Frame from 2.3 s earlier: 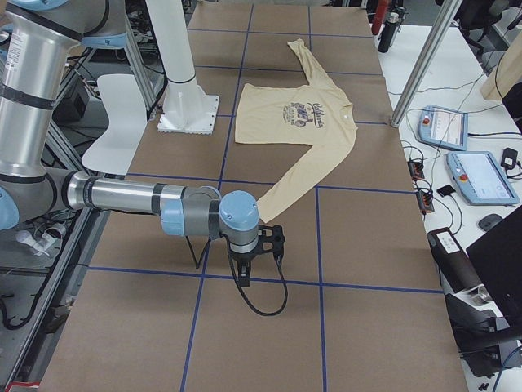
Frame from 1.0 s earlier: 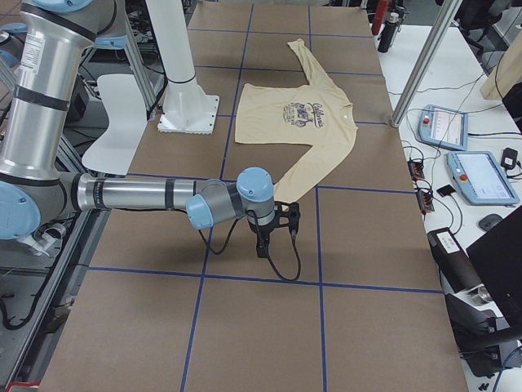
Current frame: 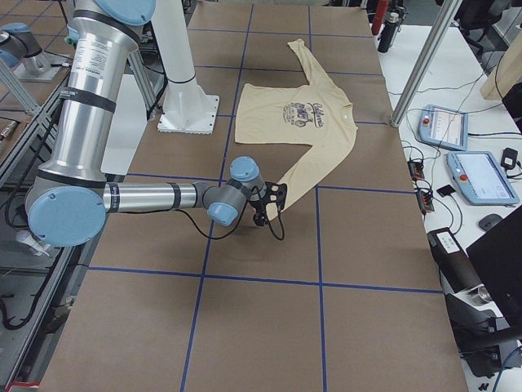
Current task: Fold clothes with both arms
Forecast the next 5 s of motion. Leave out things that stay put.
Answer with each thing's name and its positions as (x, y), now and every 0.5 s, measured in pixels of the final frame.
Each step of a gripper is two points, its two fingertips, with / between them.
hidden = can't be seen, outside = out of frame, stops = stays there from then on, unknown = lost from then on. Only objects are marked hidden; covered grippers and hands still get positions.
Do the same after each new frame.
cream long-sleeve shirt: (303, 122) (303, 122) (303, 122) (303, 121) (302, 119) (301, 117) (301, 115) (300, 112) stops
robot's right gripper: (269, 203)/(265, 223) (268, 212)/(265, 225) (269, 212)/(267, 223) (269, 213)/(269, 214) (274, 185)/(273, 186) (298, 130)/(298, 130) (320, 83)/(320, 83) (331, 56)/(331, 56) (332, 44)/(330, 48) (335, 29)/(327, 42) (330, 40)/(323, 53)

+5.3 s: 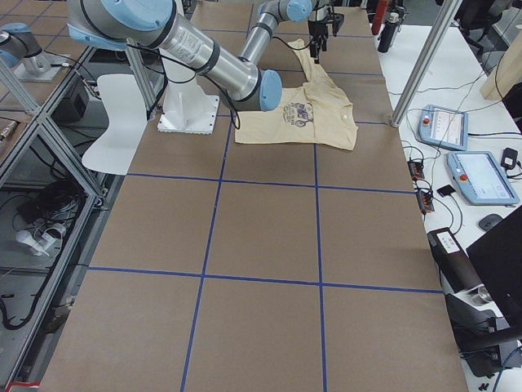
robot's left gripper: outside/(292, 2) (301, 12)/(292, 19) (299, 27)/(290, 33) (295, 36)/(286, 42) (294, 38)/(287, 44) (293, 39)/(287, 44) (293, 40)/(288, 44) (292, 41)/(288, 44) (291, 42)/(287, 45) (291, 43)/(291, 43) (299, 39)/(299, 39)
robot's right gripper: (323, 53)/(317, 65) (311, 90)/(308, 105) (298, 116)/(299, 132) (293, 126)/(294, 144) stops

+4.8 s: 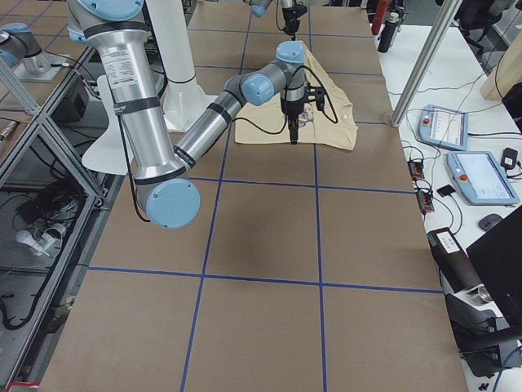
robot's left gripper: (295, 41)/(294, 41) (308, 38)/(308, 38) (309, 62)/(309, 62) (308, 108)/(308, 108) (306, 116)/(306, 120) (298, 97)/(296, 106) (280, 76)/(275, 83) (265, 70)/(260, 77) (251, 77)/(248, 83) (248, 82)/(245, 88) (247, 84)/(245, 88)
robot's right gripper: (293, 126)/(294, 144) (293, 126)/(294, 143) (293, 125)/(295, 142) (294, 124)/(295, 142) (294, 124)/(295, 142) (289, 116)/(287, 134) (265, 111)/(260, 126) (245, 118)/(239, 133) (240, 123)/(235, 138) stops

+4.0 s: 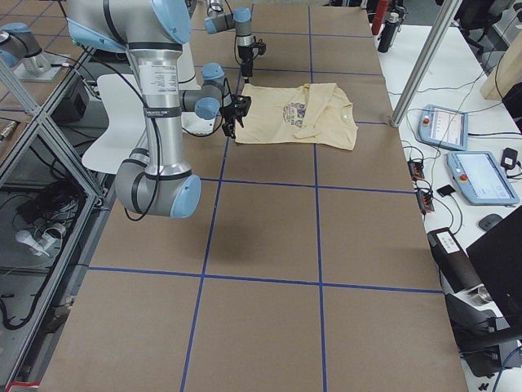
robot's left gripper: (252, 76)/(248, 83) (248, 82)/(245, 87) (247, 84)/(245, 88) stops
robot's right gripper: (240, 122)/(235, 138) (240, 124)/(235, 139) (240, 124)/(234, 140) (240, 125)/(234, 140) (239, 125)/(234, 140) (239, 125)/(234, 140) (239, 126)/(233, 141) (240, 129)/(234, 144) (236, 137)/(235, 142) stops

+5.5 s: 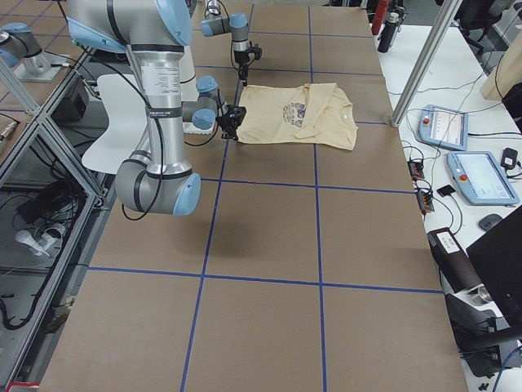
cream long-sleeve shirt: (297, 115) (289, 114) (281, 112) (273, 111) (279, 112) (281, 112) stops
robot's left gripper: (246, 85)/(246, 86) (234, 71)/(234, 71) (218, 41)/(218, 41) (246, 60)/(246, 60) (276, 60)/(276, 60) (289, 62)/(289, 62) (297, 77)/(297, 77) (296, 70)/(294, 75) (276, 64)/(273, 72) (259, 76)/(256, 83) (254, 81)/(251, 88)
robot's right gripper: (237, 139)/(237, 139) (235, 116)/(235, 116) (223, 93)/(223, 93) (247, 97)/(247, 97) (280, 100)/(280, 100) (295, 107)/(295, 107) (302, 122)/(302, 123) (307, 121)/(304, 129) (306, 117)/(299, 133) stops

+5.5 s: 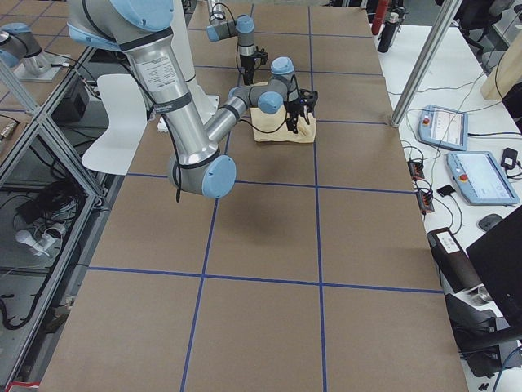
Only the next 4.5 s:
cream long-sleeve shirt: (283, 114) (283, 114) (290, 110) (301, 103) (311, 98) (314, 97) stops
robot's left gripper: (252, 85)/(249, 90) (251, 88)/(251, 88) (261, 83)/(261, 83) (297, 74)/(297, 74) (341, 72)/(341, 73) (342, 64)/(339, 69) (332, 57)/(326, 66) (328, 59)/(322, 68) stops
robot's right gripper: (302, 117)/(296, 133) (302, 117)/(296, 132) (302, 117)/(296, 132) (301, 116)/(295, 132) (301, 115)/(295, 130) (301, 113)/(295, 128) (306, 106)/(298, 119) (305, 110)/(302, 116) (303, 110)/(300, 115) (301, 111)/(298, 116)

